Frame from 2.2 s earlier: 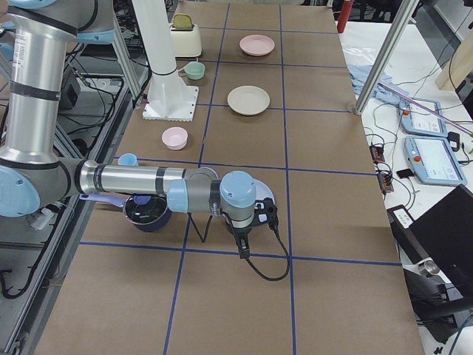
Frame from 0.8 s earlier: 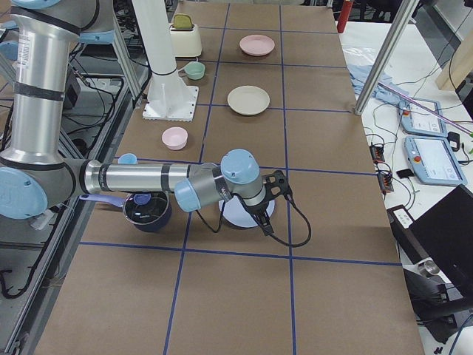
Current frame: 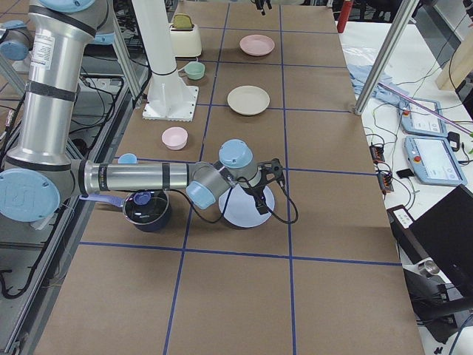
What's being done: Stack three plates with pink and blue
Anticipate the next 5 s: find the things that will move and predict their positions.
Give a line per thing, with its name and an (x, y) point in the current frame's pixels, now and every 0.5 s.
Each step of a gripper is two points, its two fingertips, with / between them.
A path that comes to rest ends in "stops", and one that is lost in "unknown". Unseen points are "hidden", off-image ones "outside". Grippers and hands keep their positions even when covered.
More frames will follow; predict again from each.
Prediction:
pink plate: (257, 45) (257, 45) (255, 46) (251, 48) (256, 53) (257, 65) (248, 88) (248, 94) (248, 99) stops
robot's left gripper: (269, 15)/(263, 20) (262, 31)/(257, 36) (259, 41)/(257, 43) (257, 42)/(257, 42) (264, 38)/(264, 38) (265, 52)/(265, 52) (253, 78)/(253, 79) (252, 85)/(251, 86) (265, 68)/(261, 74) (274, 48)/(266, 54) (274, 46)/(266, 52)
robot's right gripper: (260, 188)/(265, 210) (257, 190)/(262, 212) (256, 190)/(262, 212) (256, 190)/(262, 212) (256, 190)/(262, 212) (256, 188)/(262, 210) (256, 188)/(262, 209) (256, 188)/(262, 209) (255, 196)/(260, 218) (244, 215)/(245, 238) (242, 217)/(241, 237)

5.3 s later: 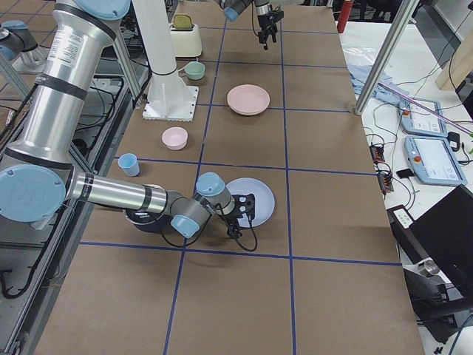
blue plate: (247, 203) (248, 196) (248, 190) (259, 150) (271, 105) (260, 93) (254, 96) (249, 98) stops
robot's left gripper: (274, 46)/(266, 52) (274, 46)/(266, 52) (274, 46)/(266, 52) (274, 46)/(266, 52) (273, 46)/(266, 52) (273, 46)/(266, 53) (273, 47)/(266, 53) (273, 47)/(266, 53) (274, 45)/(267, 51) (277, 39)/(270, 46) (279, 29)/(272, 36)
robot's right gripper: (241, 217)/(240, 235) (241, 222)/(240, 232) (248, 211)/(248, 213) (265, 163)/(265, 164) (268, 120)/(268, 121) (258, 107)/(258, 108) (252, 106)/(252, 108) (257, 101)/(255, 113) (274, 111)/(275, 125) (282, 163)/(291, 180) (252, 212)/(260, 235)

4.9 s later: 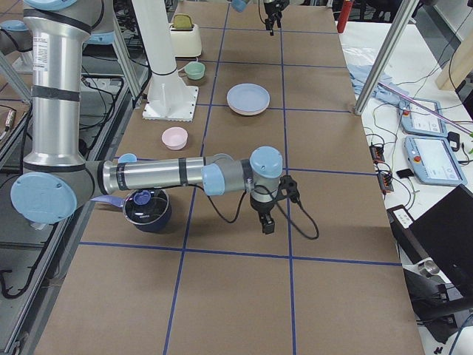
robot's left gripper: (279, 32)/(272, 40) (282, 10)/(276, 16) (275, 0)/(271, 6) outside/(269, 3) outside/(266, 1) stops
robot's right gripper: (261, 203)/(270, 225) (241, 223)/(247, 247) (242, 227)/(248, 252) (243, 227)/(247, 253) (241, 230)/(245, 255) stops

